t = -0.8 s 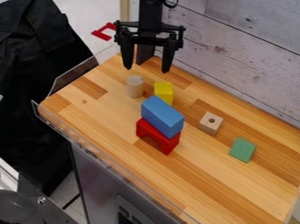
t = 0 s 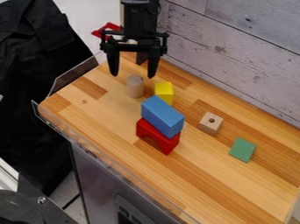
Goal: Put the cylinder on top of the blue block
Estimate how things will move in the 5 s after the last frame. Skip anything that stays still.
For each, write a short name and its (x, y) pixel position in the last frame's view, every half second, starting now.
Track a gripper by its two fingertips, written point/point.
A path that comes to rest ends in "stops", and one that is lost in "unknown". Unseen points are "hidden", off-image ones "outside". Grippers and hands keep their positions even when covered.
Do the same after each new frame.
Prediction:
wooden cylinder: (135, 87) (135, 87) (135, 87) (135, 87) (131, 73) (130, 63) (145, 80) (160, 98) (162, 105) (161, 107) (159, 106)
black robot gripper: (114, 76)/(150, 78) (114, 82)/(149, 85) (117, 87)/(147, 89) (123, 87)/(146, 89) (119, 74)/(142, 76) (118, 64)/(143, 68) (131, 81)/(157, 86) (145, 97)/(172, 104) (147, 103)/(174, 110) (146, 105)/(175, 112) (140, 97)/(181, 107)

